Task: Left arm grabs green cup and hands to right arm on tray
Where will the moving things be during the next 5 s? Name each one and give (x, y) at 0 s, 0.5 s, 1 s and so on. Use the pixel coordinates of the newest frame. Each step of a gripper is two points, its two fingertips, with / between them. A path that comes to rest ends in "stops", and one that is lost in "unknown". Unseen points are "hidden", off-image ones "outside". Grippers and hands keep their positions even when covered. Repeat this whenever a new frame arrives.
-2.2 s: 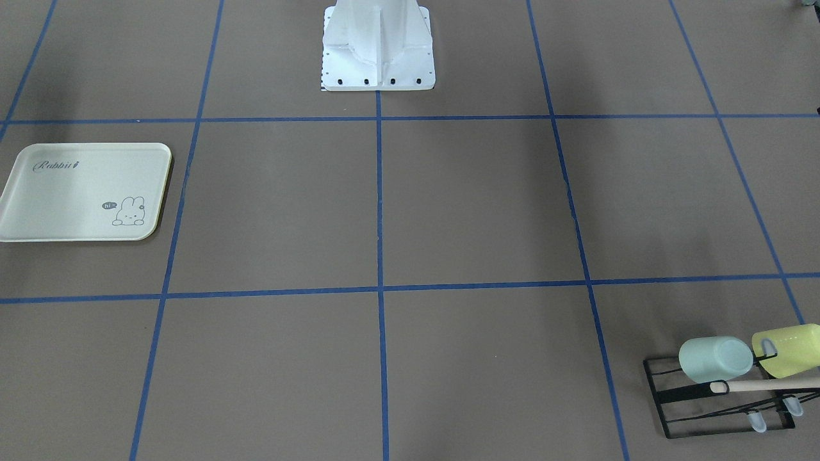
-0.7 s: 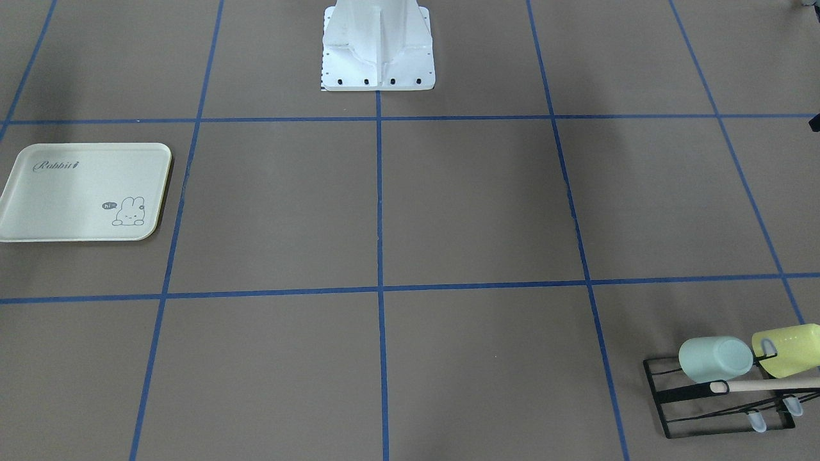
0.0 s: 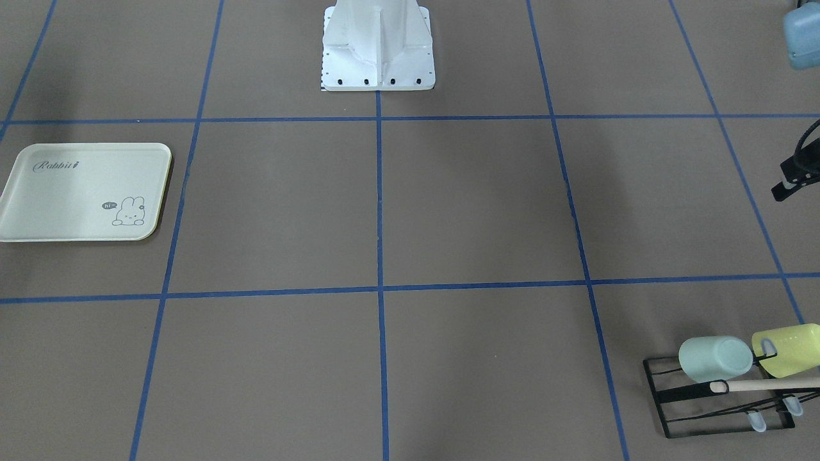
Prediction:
pale green cup: (715, 359) (715, 359) (715, 359) (715, 359) (715, 359) (715, 359) (715, 359) (715, 359) (730, 356) (751, 353) (657, 292)
robot's left gripper: outside/(778, 194) (796, 257)/(735, 252) (772, 306)/(710, 302) (763, 330)/(704, 328) (757, 336)/(700, 335) (754, 343)/(697, 342) (752, 349)/(695, 348) (748, 352)/(692, 351) (745, 356)/(705, 356) (795, 352)/(749, 353) (765, 291)/(718, 293)

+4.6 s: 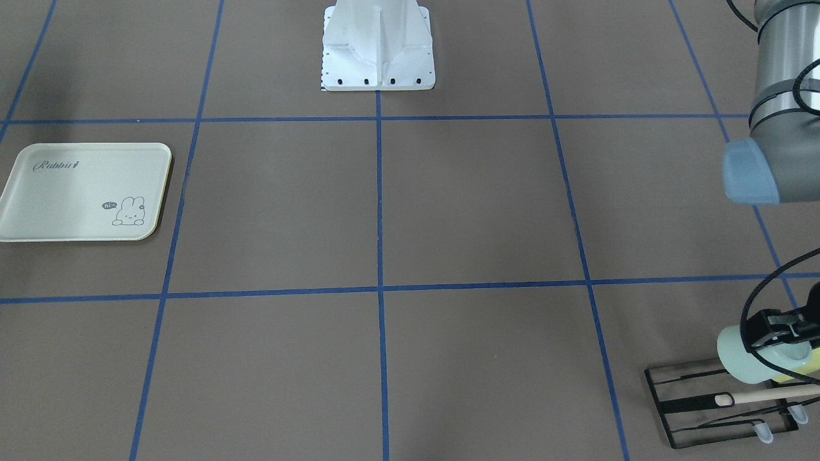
pale green cup: (755, 352) (636, 279) (518, 206) (425, 140) (389, 91) (354, 41) (335, 16) (329, 7) (323, 0) hidden hidden
robot's left gripper: (797, 345)/(750, 346) (742, 277)/(696, 281) (549, 188)/(512, 194) (435, 128)/(402, 126) (384, 76)/(357, 64) (366, 39)/(348, 21) (363, 2)/outside outside outside outside outside
robot's right gripper: outside outside outside (63, 175)/(21, 192) (139, 132)/(116, 155) (202, 69)/(188, 107) (247, 13)/(249, 60) outside/(282, 38) outside/(300, 16) outside/(303, 15) outside/(306, 3)

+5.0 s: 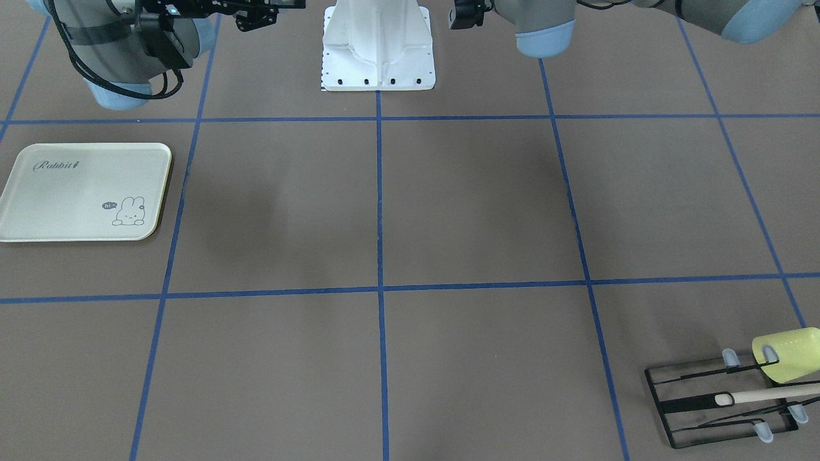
pale green cup: hidden hidden hidden (262, 31) (166, 96) (74, 155) (15, 181) (7, 218) (23, 191) (42, 188) (62, 187)
robot's left gripper: outside outside outside (430, 46)/(426, 18) (550, 142)/(532, 119) (675, 185)/(635, 175) (745, 173)/(692, 171) (777, 152)/(725, 148) (783, 146)/(732, 142) stops
robot's right gripper: outside/(306, 4) outside outside (262, 47)/(263, 49) (184, 103)/(184, 105) (56, 168)/(56, 170) outside outside outside (29, 186)/(27, 186) (55, 190)/(52, 190)

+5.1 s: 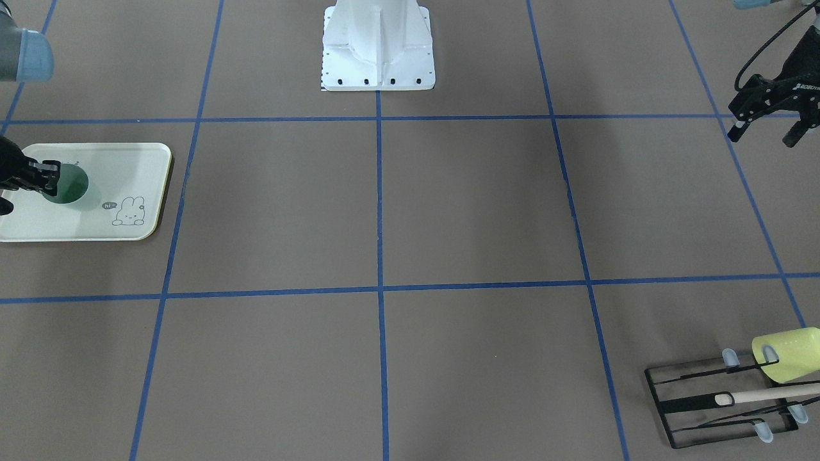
robot's left gripper: (784, 145)/(733, 140) (784, 144)/(732, 139) (786, 139)/(736, 134) (815, 115)/(768, 108) outside/(805, 95) outside/(816, 119) outside outside stops
robot's right gripper: (56, 192)/(54, 192) (67, 190)/(38, 193) (3, 164)/outside outside outside outside outside outside outside outside outside

